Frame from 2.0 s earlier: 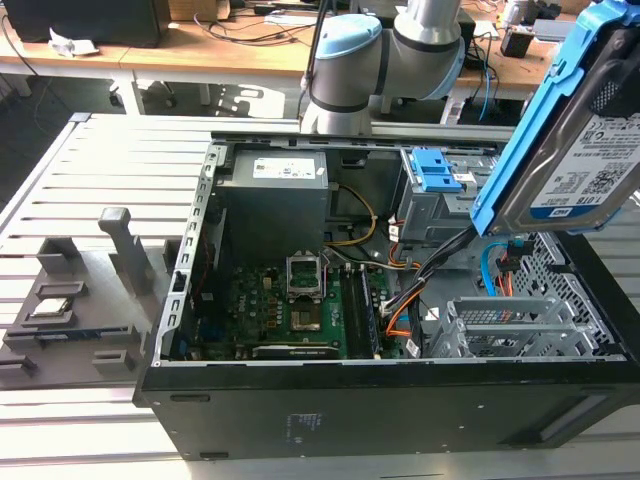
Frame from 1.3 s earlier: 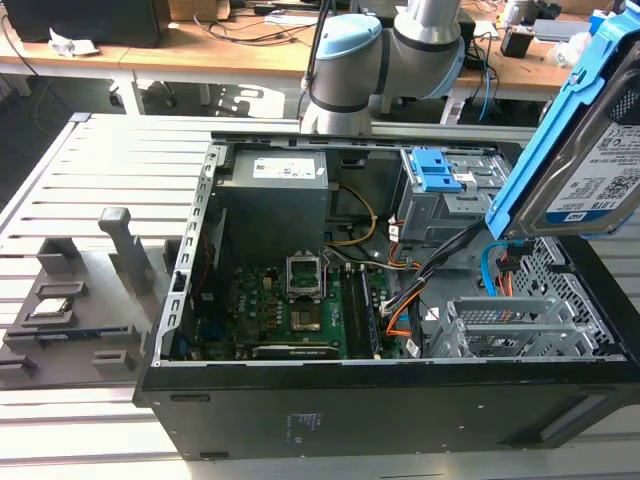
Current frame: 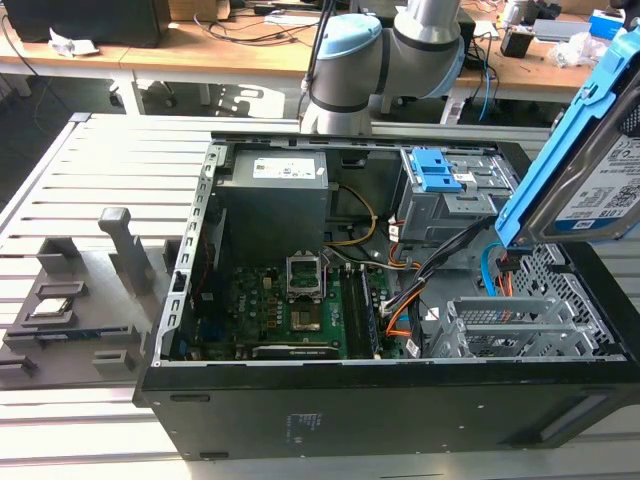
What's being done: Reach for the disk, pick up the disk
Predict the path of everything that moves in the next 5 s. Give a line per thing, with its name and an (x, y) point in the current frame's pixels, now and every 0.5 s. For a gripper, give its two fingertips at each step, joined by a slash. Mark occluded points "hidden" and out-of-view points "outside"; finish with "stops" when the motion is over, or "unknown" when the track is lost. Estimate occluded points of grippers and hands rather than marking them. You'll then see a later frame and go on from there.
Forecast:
hard disk in blue caddy: (622, 146) (621, 149) (621, 151) (619, 154) (618, 157) (617, 161) (616, 164) (613, 168) (611, 173) (609, 177) (606, 181)
gripper: (623, 78)/outside (622, 82)/outside (621, 85)/outside (620, 89)/outside (619, 92)/outside (618, 95)/outside (616, 99)/outside (615, 103)/outside (614, 107)/outside (609, 115)/(636, 141) (607, 122)/(628, 148)

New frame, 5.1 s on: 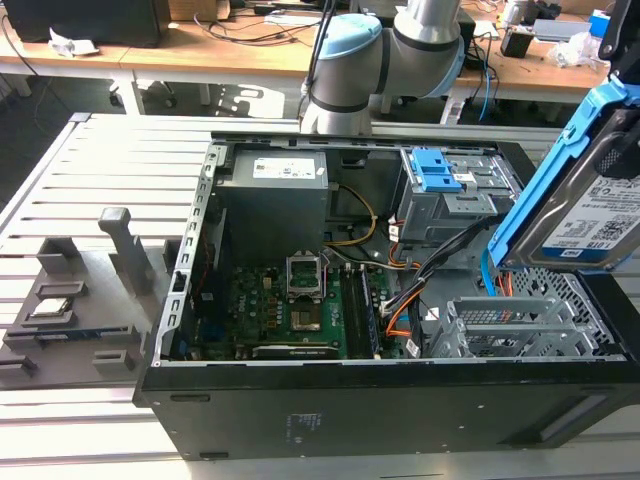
hard disk in blue caddy: (606, 182) (604, 193) (602, 198) (600, 203) (598, 207) (596, 209) (594, 212) (592, 216) (590, 218) (588, 221) (587, 223)
gripper: (606, 122)/(628, 149) (607, 134)/(628, 161) (605, 139)/(626, 167) (601, 144)/(622, 172) (598, 148)/(619, 176) (596, 151)/(617, 179) (594, 155)/(614, 183) (591, 159)/(610, 187) (589, 163)/(608, 191) (587, 166)/(606, 194) (585, 169)/(603, 197)

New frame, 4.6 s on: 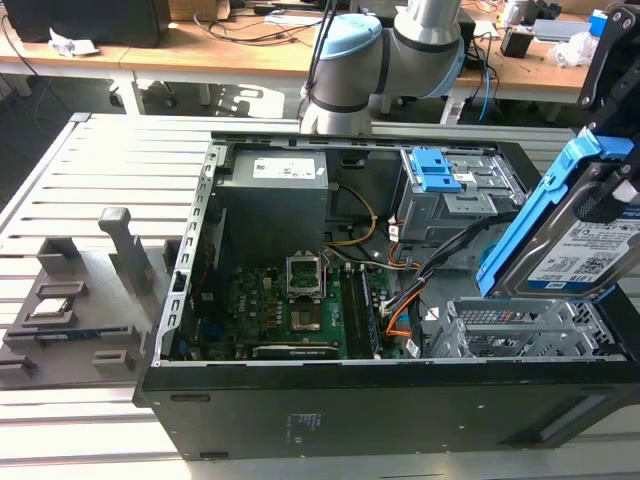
hard disk in blue caddy: (588, 221) (586, 223) (585, 226) (583, 229) (581, 231) (579, 234) (578, 236) (576, 240) (573, 243) (569, 245) (566, 247)
gripper: (586, 166)/(605, 194) (584, 169)/(603, 198) (582, 172)/(601, 201) (580, 176)/(598, 204) (578, 179)/(596, 207) (576, 182)/(594, 210) (574, 185)/(592, 213) (572, 188)/(589, 216) (568, 193)/(585, 221) (565, 195)/(581, 223) (558, 200)/(574, 228)

